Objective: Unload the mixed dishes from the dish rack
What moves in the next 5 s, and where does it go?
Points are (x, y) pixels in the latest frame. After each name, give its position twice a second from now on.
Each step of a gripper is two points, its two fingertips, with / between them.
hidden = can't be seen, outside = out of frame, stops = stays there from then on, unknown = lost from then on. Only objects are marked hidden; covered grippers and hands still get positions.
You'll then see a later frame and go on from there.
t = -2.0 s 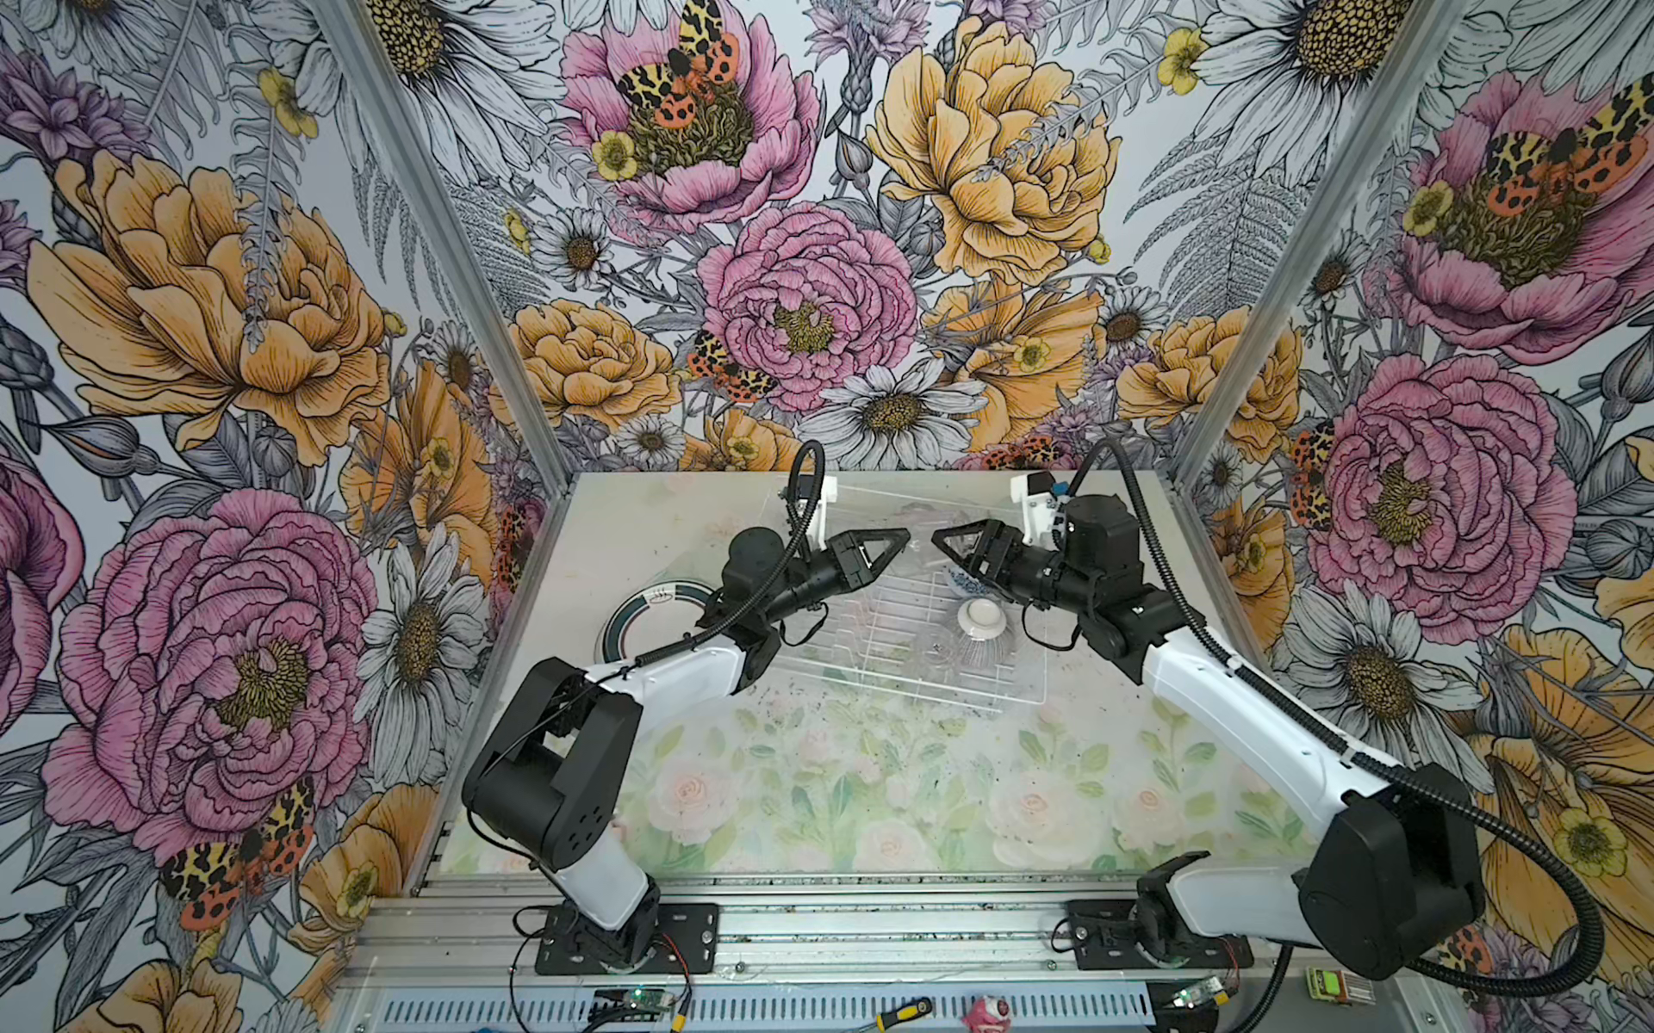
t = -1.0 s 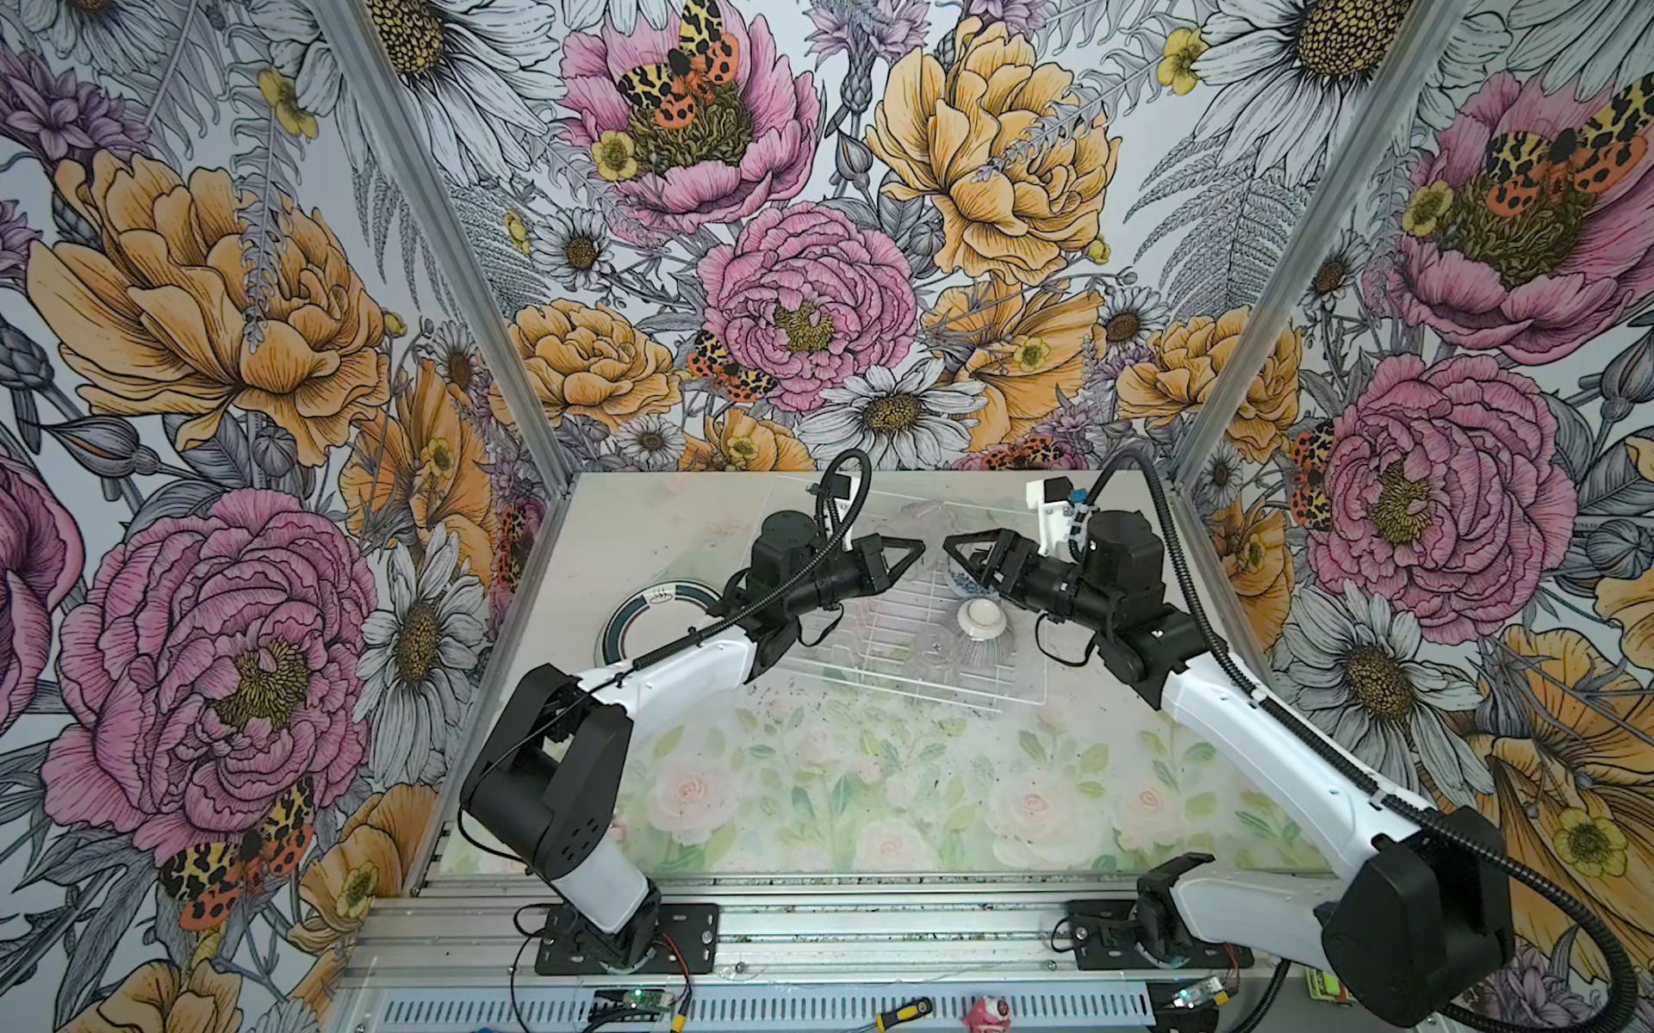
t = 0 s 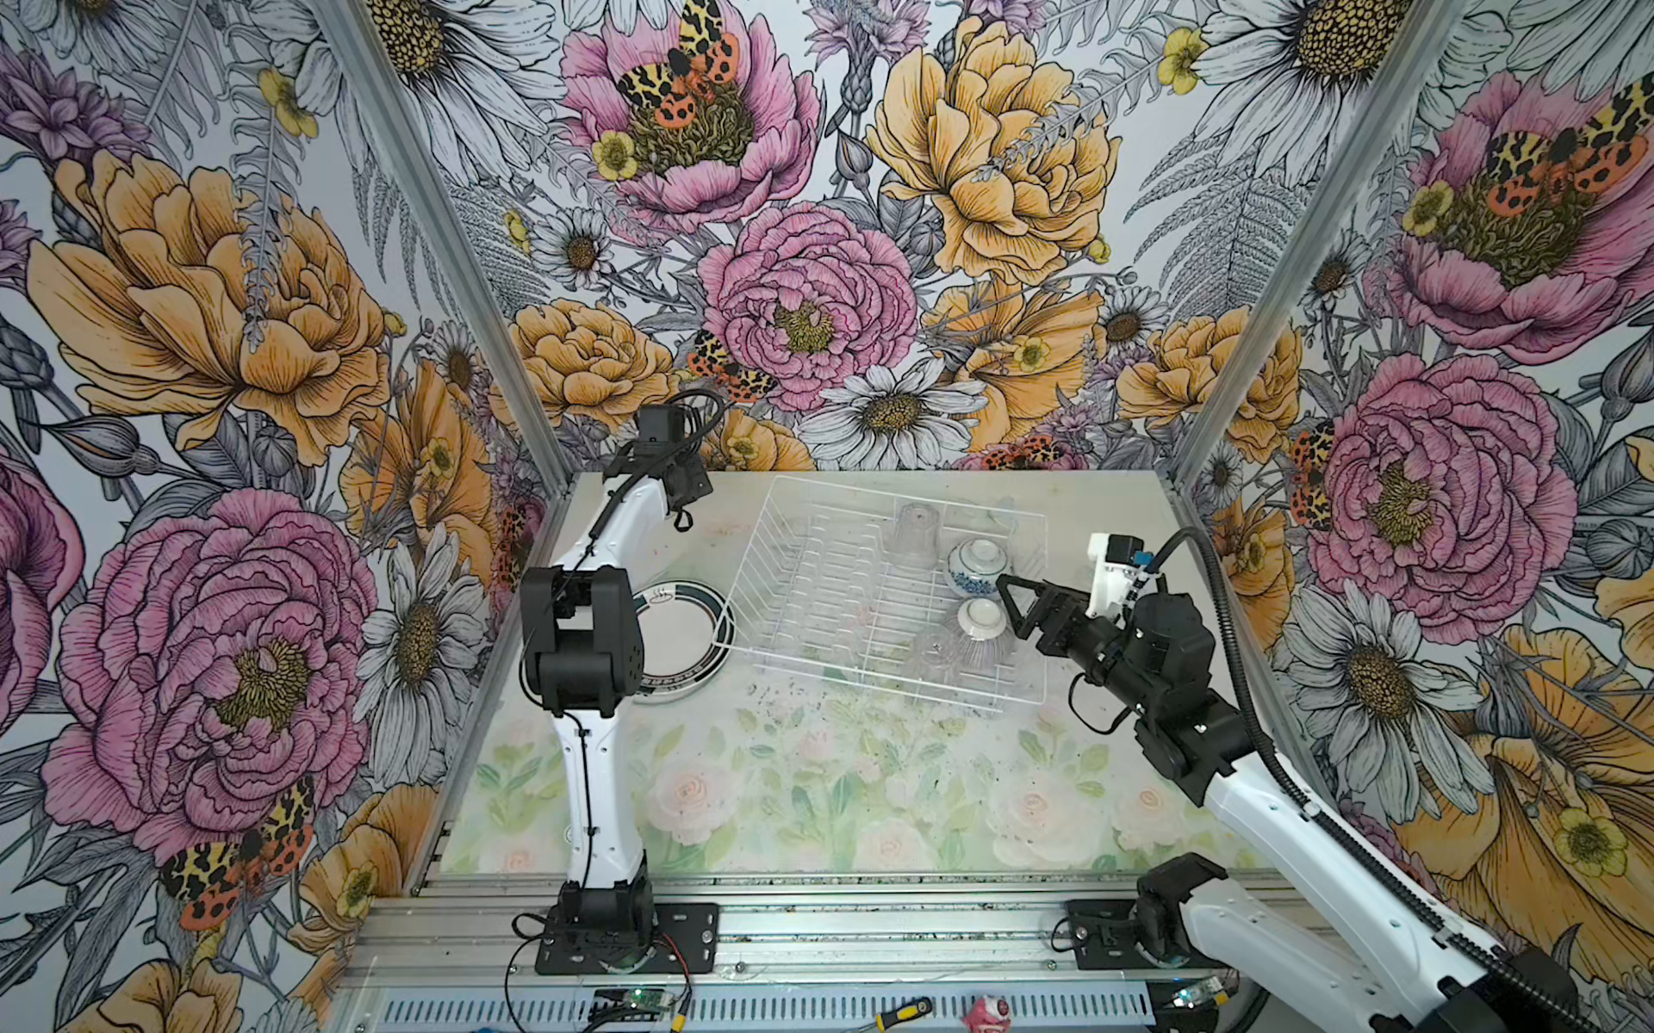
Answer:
clear drinking glass: (693, 488) (661, 500) (643, 520) (635, 531) stops
robot's left gripper: (680, 485)/(683, 484) (652, 489)/(654, 488) (651, 529)/(653, 528) (649, 533)/(652, 533) (646, 538)/(649, 538) (645, 532)/(648, 531) (632, 538)/(664, 531) (620, 528)/(680, 515) (671, 519)/(740, 508) (711, 563)/(776, 548) (726, 580)/(788, 565)
robot's right gripper: (1000, 579)/(1036, 588) (1009, 596)/(1046, 605) (1009, 604)/(1046, 613) (1005, 606)/(1042, 616) (1004, 607)/(1041, 617) (1003, 608)/(1041, 618) (1001, 612)/(1039, 623) (997, 612)/(1044, 623) (951, 633)/(1004, 633) (923, 646)/(977, 640) (913, 652)/(968, 644)

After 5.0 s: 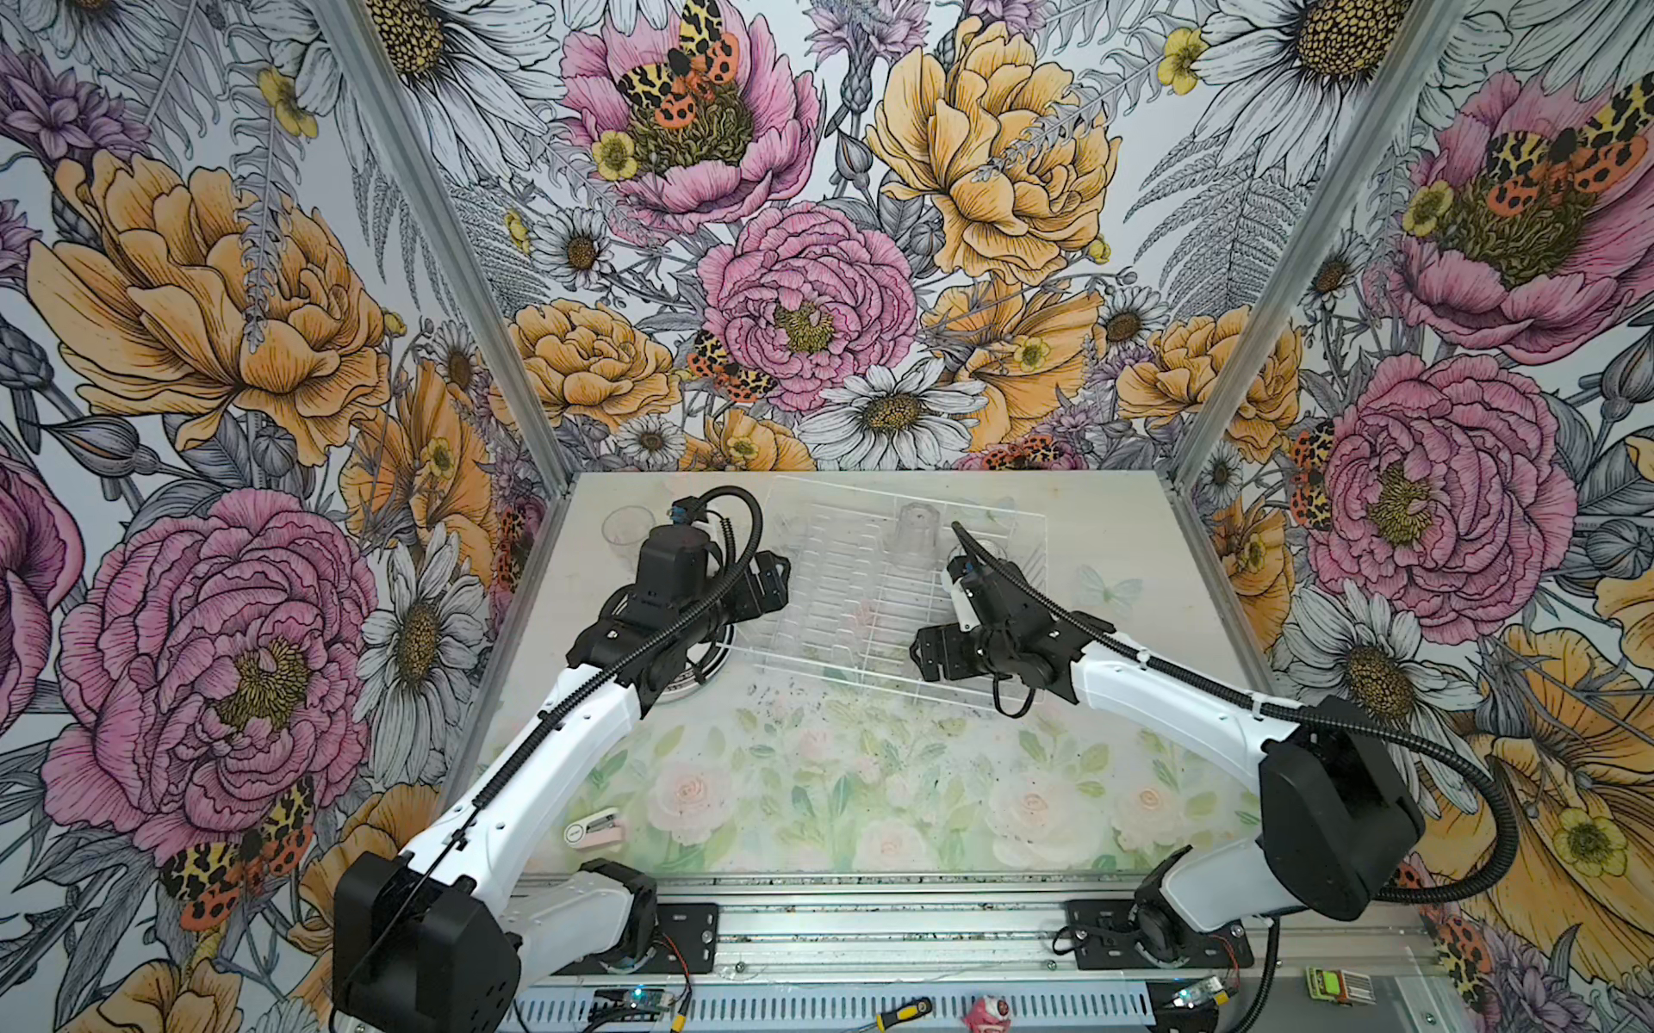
clear drinking glass: (925, 648) (920, 652) (916, 639) (911, 608) (905, 577) (897, 560) stops
robot's left gripper: (726, 580)/(788, 565) (741, 585)/(798, 569) (765, 600)/(819, 586) (784, 606)/(834, 599) (851, 605)/(881, 610) (880, 603)/(898, 609) (904, 590)/(910, 592) (910, 584)/(914, 585) (893, 572)/(907, 577) (879, 568)/(897, 575) (867, 576)/(889, 581)
robot's right gripper: (913, 652)/(968, 644) (911, 655)/(956, 648) (913, 639)/(955, 639) (913, 597)/(950, 606) (907, 566)/(937, 579) (898, 551)/(920, 567) (896, 551)/(918, 567) (894, 555)/(916, 571) (905, 550)/(926, 567) stops

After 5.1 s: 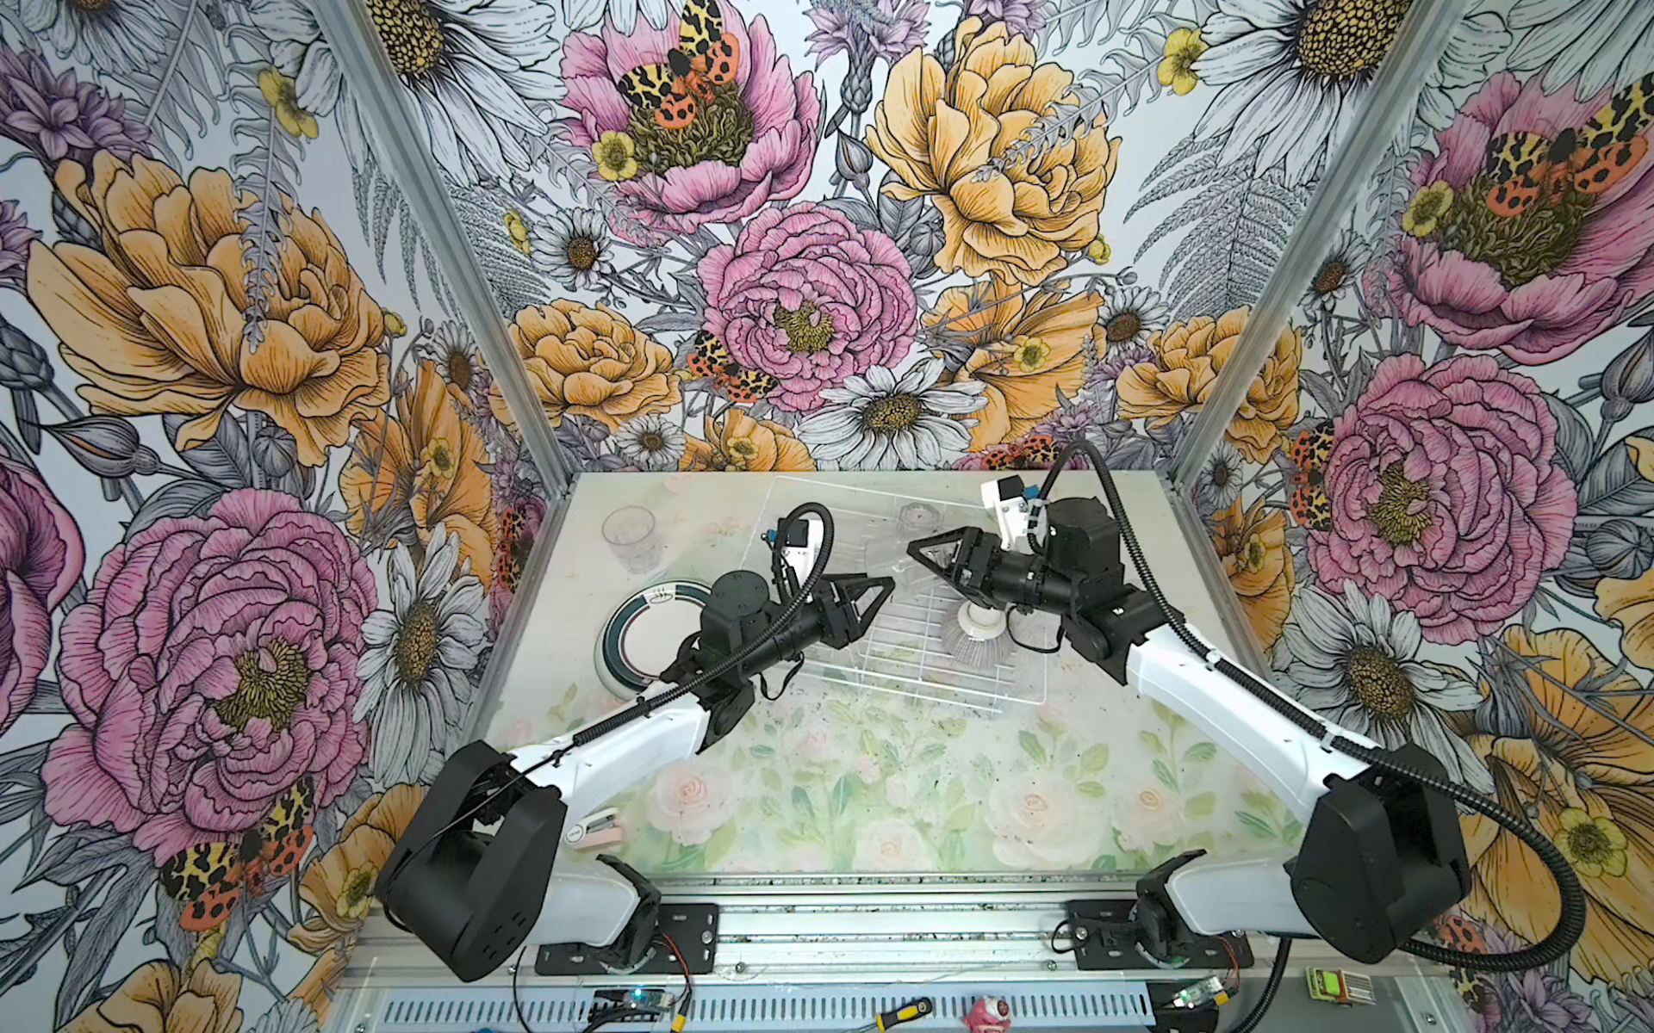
clear drinking glass: (899, 560) (897, 560) (880, 562) (811, 555) (738, 546) (704, 546) (695, 547) stops
robot's left gripper: (870, 577)/(891, 582) (894, 573)/(905, 577) (902, 570)/(904, 571) (813, 543)/(817, 543) (712, 511)/(716, 510) (710, 547)/(715, 546) (710, 546)/(717, 545) (693, 542)/(729, 538) (672, 520)/(737, 513) (705, 553)/(775, 544) (780, 554)/(843, 552)
robot's right gripper: (910, 548)/(929, 564) (895, 554)/(914, 570) (891, 545)/(912, 566) (909, 542)/(942, 557) (925, 560)/(960, 578) (935, 570)/(969, 590) (937, 579)/(972, 598) (940, 576)/(975, 597) (970, 560)/(1005, 585) (962, 567)/(1005, 586) (900, 555)/(952, 559)

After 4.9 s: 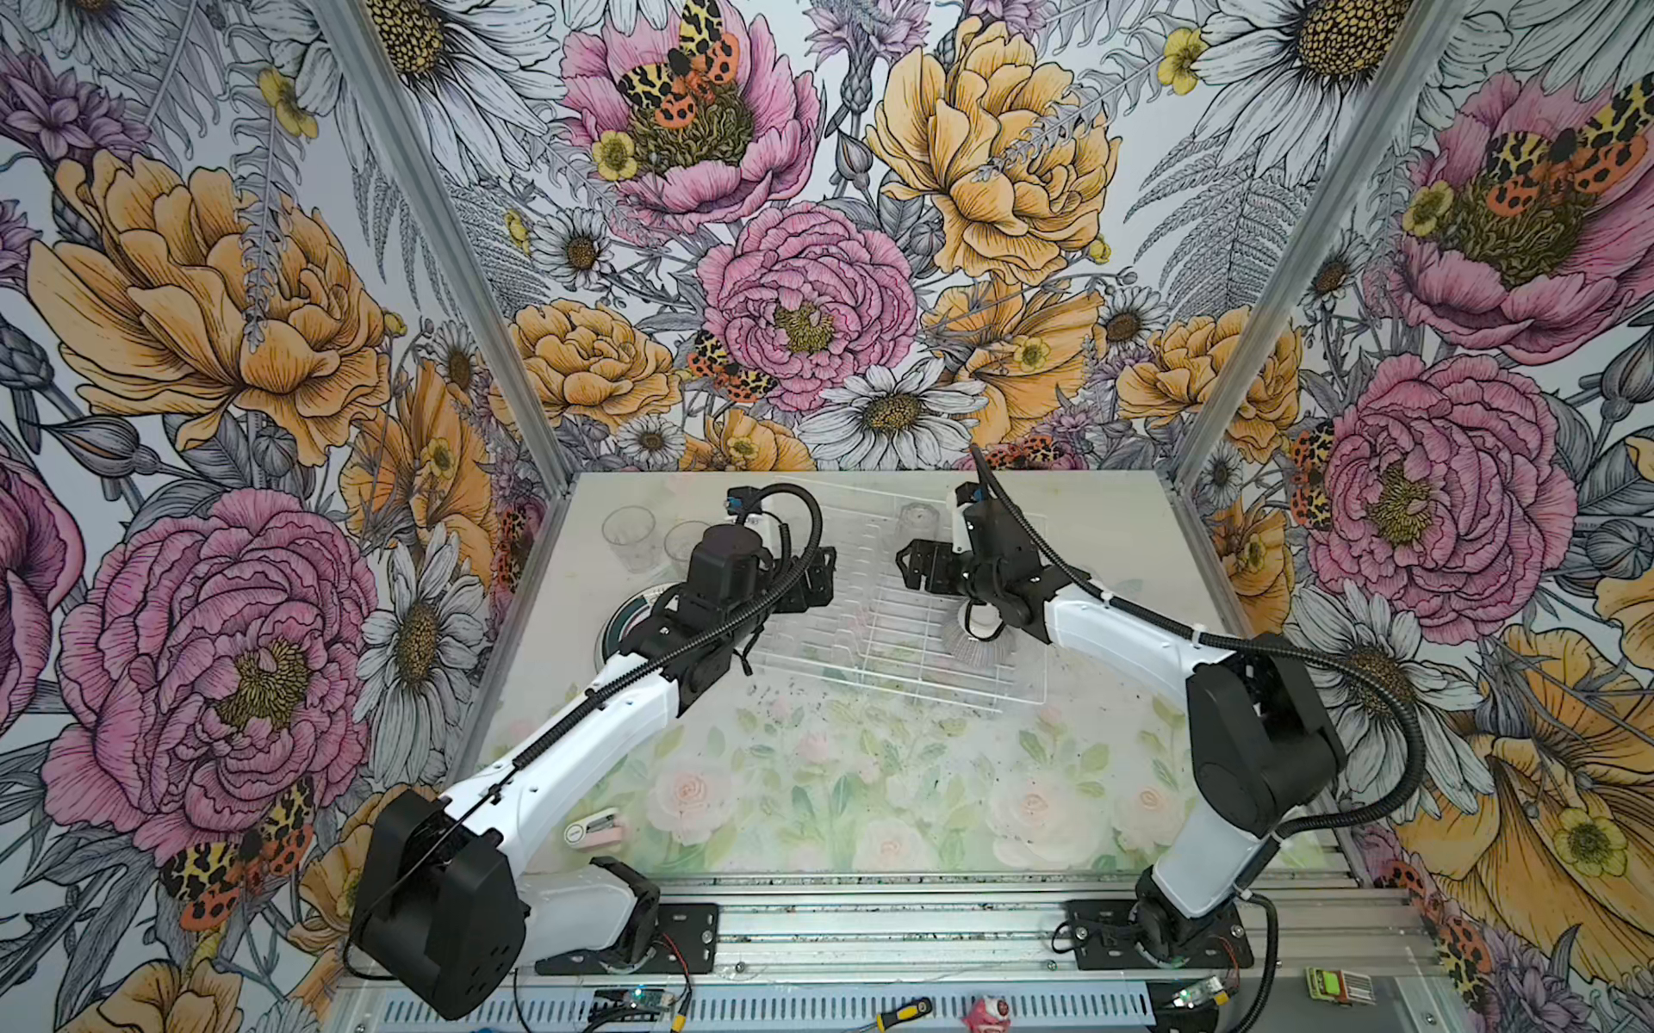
clear drinking glass: (915, 535) (915, 535) (915, 535) (912, 531) (910, 530) (908, 526) (906, 524) (901, 523) (895, 511) (885, 507) (879, 515)
robot's left gripper: (769, 556)/(833, 553) (779, 552)/(841, 551) (782, 551)/(845, 549) (797, 553)/(859, 553) (802, 555)/(864, 553) (810, 550)/(872, 548) (813, 555)/(874, 553) (823, 553)/(879, 552) (838, 545)/(883, 545) (857, 539)/(897, 542) (875, 545)/(907, 548)
robot's right gripper: (901, 556)/(951, 562) (895, 545)/(946, 547) (892, 535)/(940, 537) (897, 526)/(938, 528) (897, 527)/(943, 531) (894, 521)/(937, 525) (901, 519)/(939, 525) (902, 518)/(936, 531) (898, 485)/(918, 506) (885, 482)/(898, 505) (874, 504)/(885, 527)

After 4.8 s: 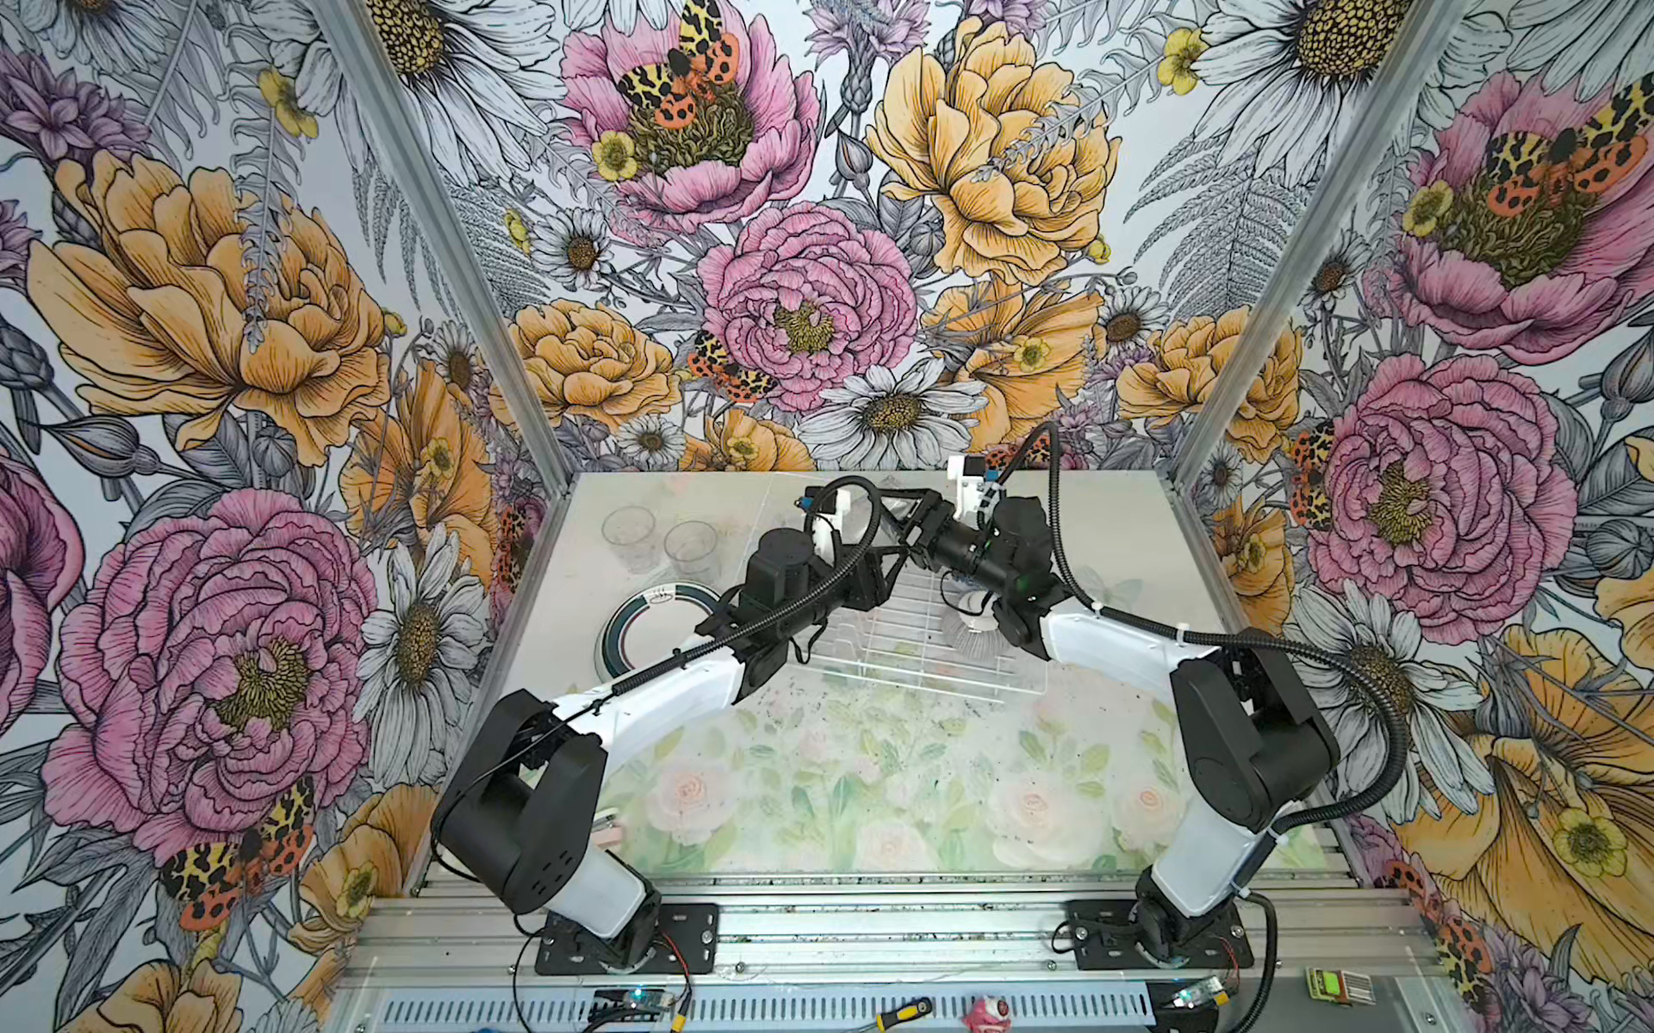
clear drinking glass: (879, 511) (881, 522) (876, 518) (872, 518) (871, 519) (837, 530) (774, 542) (666, 553) (591, 567) (579, 586) (579, 591)
robot's left gripper: (874, 548)/(907, 552) (877, 537)/(905, 541) (890, 533)/(895, 534) (884, 524)/(888, 525) (882, 526)/(887, 526) (869, 527)/(873, 528) (762, 538)/(767, 537) (599, 564)/(604, 560) (586, 559)/(590, 556) (597, 573)/(601, 570) (597, 590)/(627, 572)
robot's right gripper: (873, 493)/(883, 515) (870, 508)/(880, 531) (869, 502)/(875, 530) (866, 500)/(872, 529) (865, 501)/(871, 530) (866, 499)/(874, 528) (887, 492)/(901, 515) (889, 531)/(920, 547) (907, 561)/(950, 569) (924, 577)/(970, 584) (931, 575)/(977, 583)

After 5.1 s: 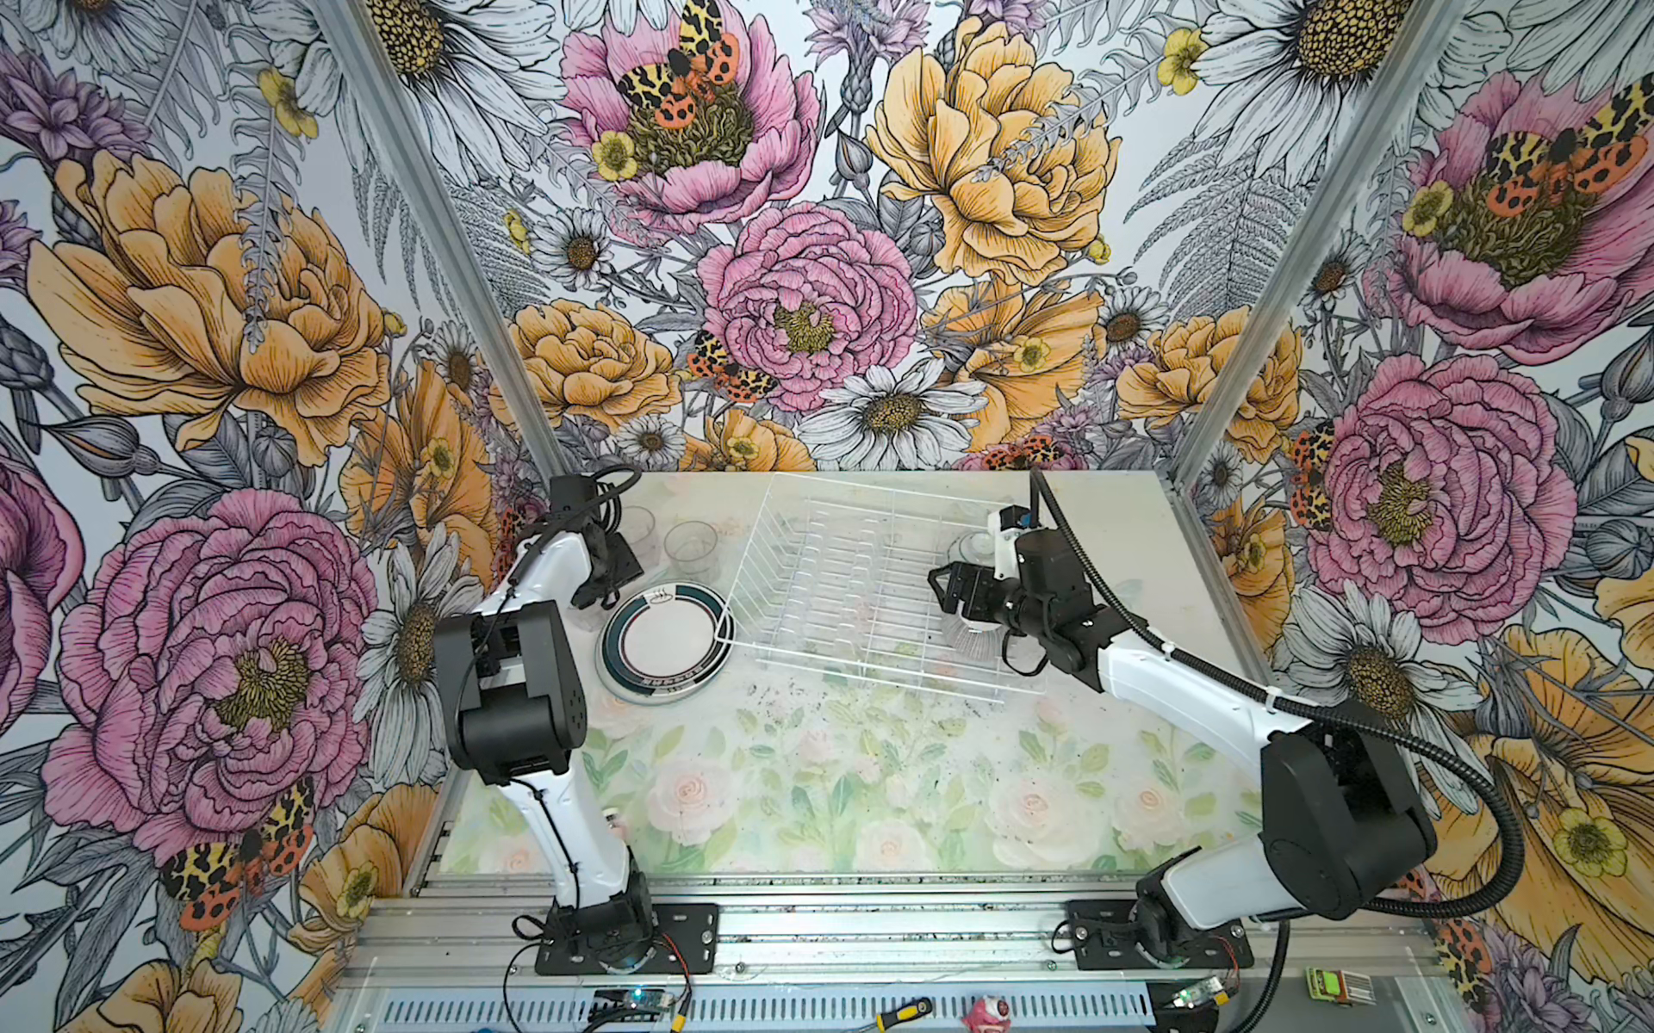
pale lilac bowl with white foot: (979, 622) (979, 622) (979, 622) (979, 622) (989, 621) (1002, 620) (1010, 620) stops
robot's left gripper: (596, 590)/(629, 571) (573, 540)/(633, 512) (619, 531)/(688, 507) (752, 526)/(812, 515) (856, 528)/(911, 522) (878, 538)/(934, 533) (898, 567)/(951, 563) (933, 586)/(977, 576) (953, 611)/(998, 596) (974, 617)/(1014, 598) (984, 613)/(1018, 588)
robot's right gripper: (931, 576)/(978, 583) (962, 571)/(1016, 584) (1009, 551)/(1062, 570) (1013, 602)/(1053, 616) (1030, 625)/(1056, 632) (1051, 616)/(1066, 619) (1052, 610)/(1090, 621) (1036, 602)/(1083, 620) stops

